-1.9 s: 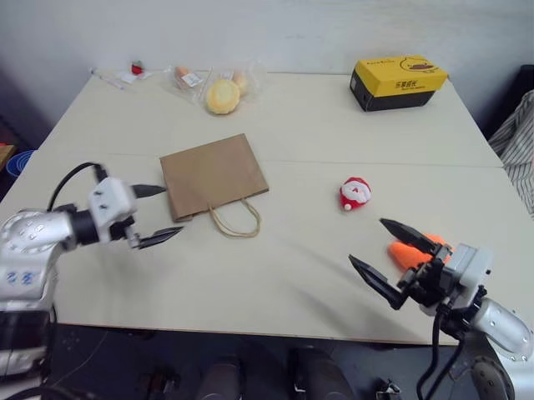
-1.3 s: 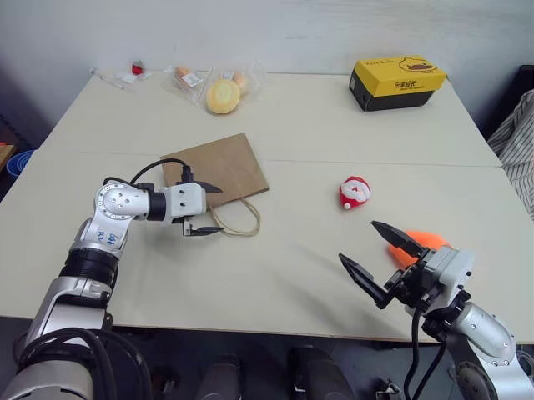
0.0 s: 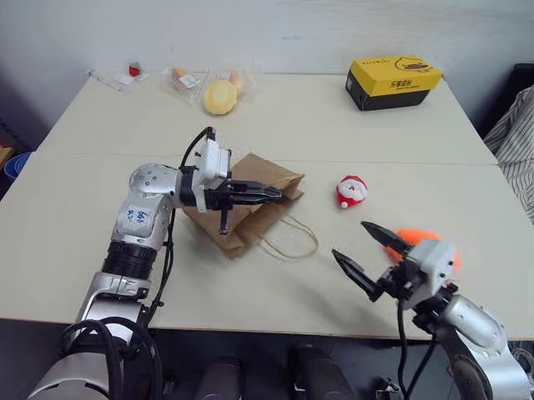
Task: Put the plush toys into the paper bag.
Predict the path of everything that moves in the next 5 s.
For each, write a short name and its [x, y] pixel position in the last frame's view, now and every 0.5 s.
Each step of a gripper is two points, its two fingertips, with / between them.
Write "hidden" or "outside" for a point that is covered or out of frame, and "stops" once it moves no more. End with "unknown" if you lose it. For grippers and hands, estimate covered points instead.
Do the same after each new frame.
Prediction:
brown paper bag: [244, 205] [255, 214] [257, 221] [247, 227] [246, 226] [248, 225] [247, 223] [247, 223] [246, 223] [244, 224] [242, 225]
left gripper: [280, 193]/[282, 197] [293, 192]/[295, 195] [298, 187]/[299, 191] [283, 165]/[284, 168] [280, 166]/[281, 169] [288, 181]/[289, 185] [293, 194]/[294, 197] [295, 197]/[296, 200] [295, 194]/[296, 198] [299, 191]/[299, 195] [302, 188]/[303, 192]
right gripper: [360, 222]/[332, 249] [296, 217]/[283, 232] [250, 216]/[246, 223] [249, 223]/[248, 228] [284, 235]/[278, 241] [408, 260]/[376, 278] [498, 301]/[449, 326] [467, 267]/[433, 291] [419, 249]/[412, 260] [347, 242]/[343, 251] [275, 234]/[273, 243]

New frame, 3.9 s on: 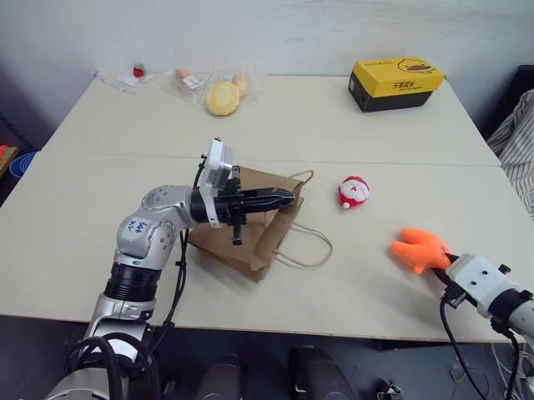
brown paper bag: [247, 223] [245, 224] [242, 225] [240, 225] [235, 230] [230, 234] [230, 233] [230, 233] [229, 233] [229, 233] [223, 225]
orange fish plush toy: [426, 252] hidden hidden hidden hidden [233, 243] [236, 241] [234, 240] [233, 240] [233, 239] [233, 235]
red Santa plush toy: [353, 193] [353, 193] [353, 193] [353, 193] [351, 191] [349, 190] [349, 189] [350, 188] [330, 196] [261, 219] [248, 215]
left gripper: [295, 194]/[295, 198] [298, 191]/[299, 196] [302, 189]/[302, 193] [304, 187]/[304, 190] [288, 190]/[288, 193] [272, 193]/[273, 196] [266, 191]/[266, 194] [267, 191]/[267, 194] [264, 192]/[264, 195] [265, 193]/[266, 196] [268, 199]/[268, 203]
right gripper: [433, 251]/[426, 262] [361, 243]/[356, 253] [289, 235]/[287, 244] [236, 226]/[235, 241] [315, 227]/[302, 248] [393, 229]/[368, 256] [373, 181]/[358, 217] [343, 183]/[340, 196] [325, 193]/[324, 202] [257, 216]/[256, 225] [252, 204]/[247, 220]

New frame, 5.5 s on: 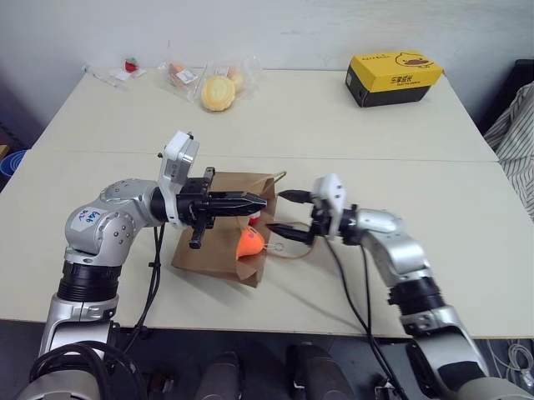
brown paper bag: [225, 228] [222, 231] [218, 231] [215, 233] [216, 232] [232, 224] [289, 200] [291, 198] [294, 196] stops
orange fish plush toy: [239, 242] [234, 243] [231, 242] [229, 244] [232, 243] [246, 236] [289, 210] [286, 208] stops
red Santa plush toy: [249, 213] [247, 215] [244, 216] [240, 216] [241, 216] [253, 208] [296, 180] [301, 182] [305, 183] stops
left gripper: [266, 201]/[267, 204] [264, 200]/[264, 203] [266, 200]/[267, 203] [266, 199]/[266, 203] [267, 199]/[267, 202] [269, 189]/[269, 193] [281, 143]/[282, 148] [277, 146]/[280, 155] [272, 149]/[278, 162] [259, 159]/[270, 182] [243, 186]/[259, 216]
right gripper: [277, 193]/[264, 225] [333, 252]/[332, 254] [293, 238]/[293, 240] [278, 244]/[278, 247] [269, 246]/[269, 249] [300, 224]/[300, 227] [360, 159]/[359, 162] [353, 167]/[349, 171] [346, 174]/[339, 180] [344, 197]/[335, 206] [322, 234]/[319, 238]

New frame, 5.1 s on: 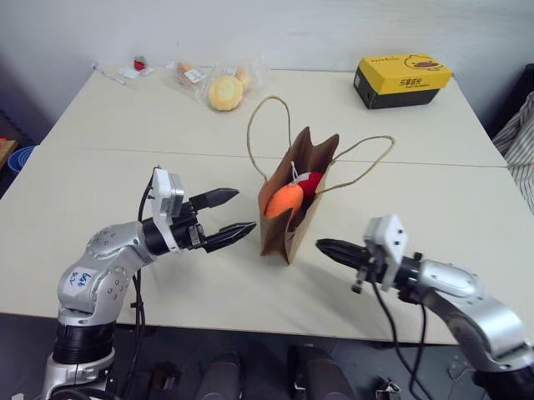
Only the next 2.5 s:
brown paper bag: [295, 195] [291, 193] [285, 187] [289, 188] [297, 208] [300, 234]
orange fish plush toy: [284, 204] [277, 202] [272, 195] [271, 195] hidden hidden
left gripper: [239, 192]/[257, 223] [255, 193]/[279, 226] [258, 192]/[282, 224] [246, 197]/[267, 218] [251, 203]/[259, 209] [249, 209]/[254, 216]
right gripper: [317, 242]/[315, 245] [278, 237]/[277, 239] [264, 228]/[263, 232] [263, 231]/[262, 234] [308, 245]/[307, 248] [375, 264]/[374, 267]

